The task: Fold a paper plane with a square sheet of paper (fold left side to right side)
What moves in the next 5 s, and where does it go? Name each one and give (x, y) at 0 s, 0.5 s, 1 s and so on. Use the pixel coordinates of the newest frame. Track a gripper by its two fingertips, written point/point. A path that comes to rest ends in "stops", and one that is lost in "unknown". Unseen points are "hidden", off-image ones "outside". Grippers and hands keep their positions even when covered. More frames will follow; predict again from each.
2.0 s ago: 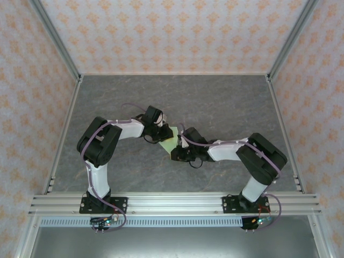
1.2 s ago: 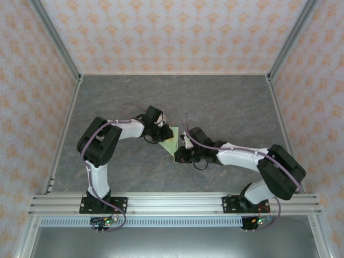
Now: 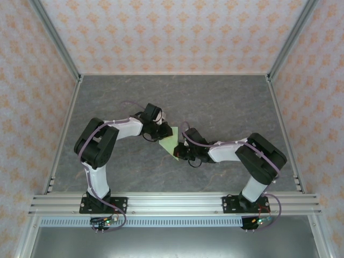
light green folded paper: (170, 141) (170, 141) (170, 141) (171, 141) (171, 141) (171, 140) (171, 141) (172, 143) (173, 145) (174, 145) (174, 133)
robot's left gripper: (170, 136)/(172, 135) (172, 140)/(173, 139) (175, 143)/(176, 143) (176, 144)/(176, 144) (174, 140)/(174, 140) (171, 132)/(171, 132) (164, 120)/(164, 120) (152, 118)/(157, 115) (163, 136)/(169, 133) (169, 136)/(174, 134) (174, 129)/(175, 129)
robot's right gripper: (175, 154)/(175, 154) (175, 154)/(175, 154) (175, 154)/(175, 154) (175, 154)/(175, 154) (175, 154)/(175, 154) (175, 154)/(176, 154) (175, 154)/(175, 154) (180, 157)/(184, 157) (196, 143)/(205, 144) (200, 147)/(209, 148) (195, 148)/(209, 151)

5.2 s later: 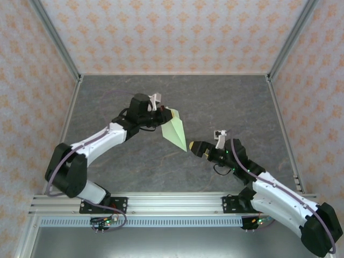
light green folded paper: (174, 128) (173, 121) (178, 125) (180, 129) (180, 131) (183, 132) (183, 142) (181, 147) stops
robot's left gripper: (173, 116)/(174, 115) (171, 109)/(172, 108) (177, 110)/(177, 110) (170, 117)/(176, 114) (139, 121)/(152, 119) (118, 120)/(133, 118) (115, 121)/(131, 119) (123, 123)/(139, 121) (154, 138)/(166, 135) (169, 142)/(179, 138) (177, 138)/(178, 137)
robot's right gripper: (191, 144)/(201, 148) (181, 138)/(187, 142) (180, 130)/(181, 132) (183, 135)/(183, 136) (182, 139)/(183, 139) (187, 136)/(187, 135) (185, 143)/(186, 143) (176, 158)/(185, 146) (195, 145)/(214, 142) (203, 147)/(215, 153) (193, 147)/(204, 152)

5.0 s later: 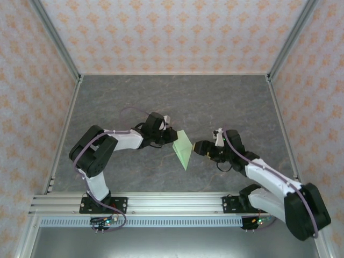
robot's left gripper: (177, 138)/(178, 137) (174, 138)/(174, 138) (175, 137)/(175, 137) (173, 135)/(173, 135) (172, 137)/(173, 137) (160, 135)/(170, 136) (167, 159)/(177, 166) (178, 159)/(189, 168) (177, 158)/(185, 165) (178, 158)/(181, 162) (178, 160)/(180, 161)
robot's right gripper: (194, 148)/(204, 152) (182, 140)/(191, 140) (179, 143)/(183, 142) (182, 143)/(185, 142) (184, 145)/(184, 145) (189, 147)/(189, 147) (190, 149)/(190, 149) (189, 146)/(190, 146) stops

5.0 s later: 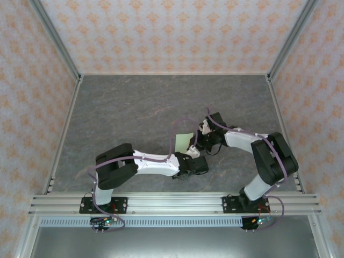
robot's left gripper: (178, 160)/(180, 161) (180, 161)/(180, 162) (178, 160)/(179, 161) (180, 158)/(180, 158) (182, 159)/(182, 159) (184, 157)/(184, 157) (186, 157)/(186, 157) (186, 158)/(186, 158) (185, 158)/(187, 157) (179, 154)/(184, 153) (175, 142)/(179, 140)
robot's right gripper: (189, 146)/(189, 146) (193, 132)/(199, 135) (202, 136)/(210, 140) (201, 141)/(209, 145) (192, 142)/(198, 146) (190, 142)/(195, 146) (187, 142)/(193, 146) (185, 141)/(190, 144) stops

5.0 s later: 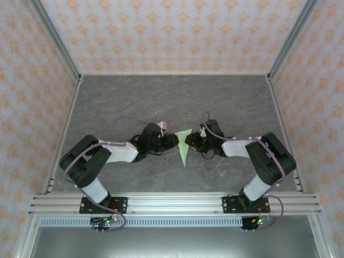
robot's left gripper: (175, 142)/(179, 140) (180, 142)/(182, 140) (182, 140)/(183, 139) (182, 140)/(183, 139) (183, 140)/(184, 139) (179, 136)/(180, 135) (182, 149)/(185, 147) (185, 151)/(187, 149) stops

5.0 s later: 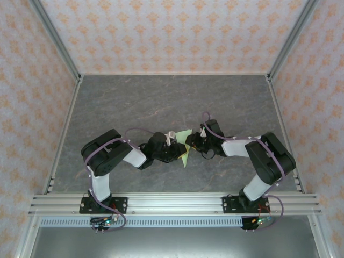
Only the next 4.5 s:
robot's right gripper: (186, 142)/(190, 145) (186, 142)/(190, 145) (184, 135)/(192, 140) (181, 131)/(192, 138) (179, 131)/(189, 138) (178, 130)/(188, 137) (176, 129)/(186, 137) stops

